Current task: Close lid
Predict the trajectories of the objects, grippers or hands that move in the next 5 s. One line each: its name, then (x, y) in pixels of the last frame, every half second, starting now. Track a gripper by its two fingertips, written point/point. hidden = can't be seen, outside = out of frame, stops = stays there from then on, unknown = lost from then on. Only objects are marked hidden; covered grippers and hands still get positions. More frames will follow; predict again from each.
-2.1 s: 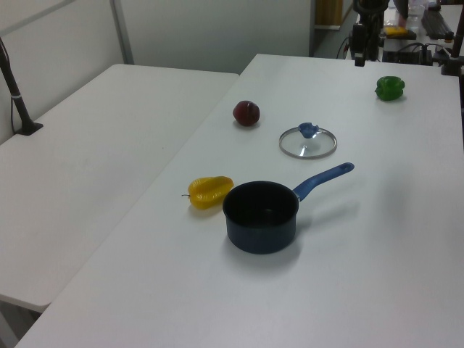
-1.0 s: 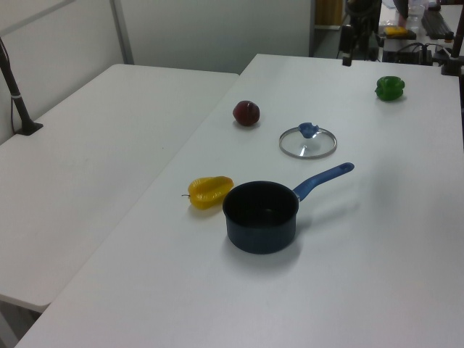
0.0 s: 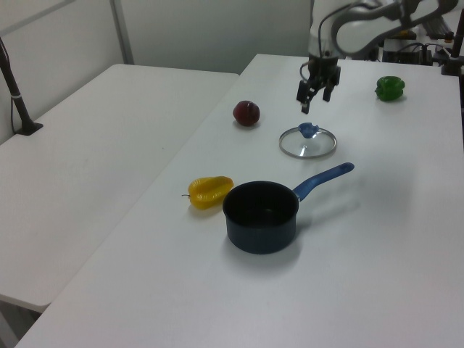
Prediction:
glass lid with blue knob: (308, 141) (308, 141) (308, 141) (310, 141) (307, 135) (298, 122) (284, 125) (270, 151) (257, 175) (256, 187) (257, 191)
gripper: (325, 101)/(306, 112) (324, 119)/(305, 131) (320, 123)/(303, 134) (318, 126)/(304, 135) (315, 123)/(303, 130) (307, 105)/(295, 113) (289, 110)/(278, 120) (277, 133)/(269, 145) (262, 155)/(256, 169) (261, 166)/(255, 181) (262, 171)/(256, 186)

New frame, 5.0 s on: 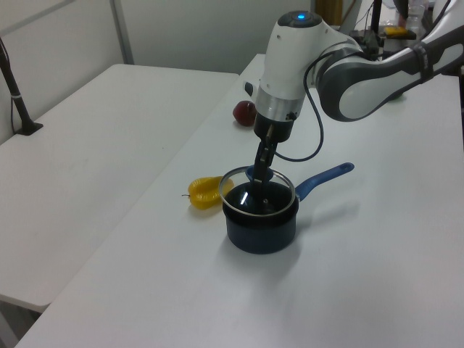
glass lid with blue knob: (257, 191) (258, 195) (260, 199) (260, 200) stops
gripper: (262, 170)/(256, 185) (262, 175)/(257, 190) (263, 179)/(258, 194) (263, 180)/(258, 195) (263, 181)/(258, 197) (263, 181)/(258, 197) (264, 182)/(258, 198) (264, 182)/(259, 200) (265, 179)/(258, 201) (265, 179)/(257, 199) (267, 173)/(258, 193)

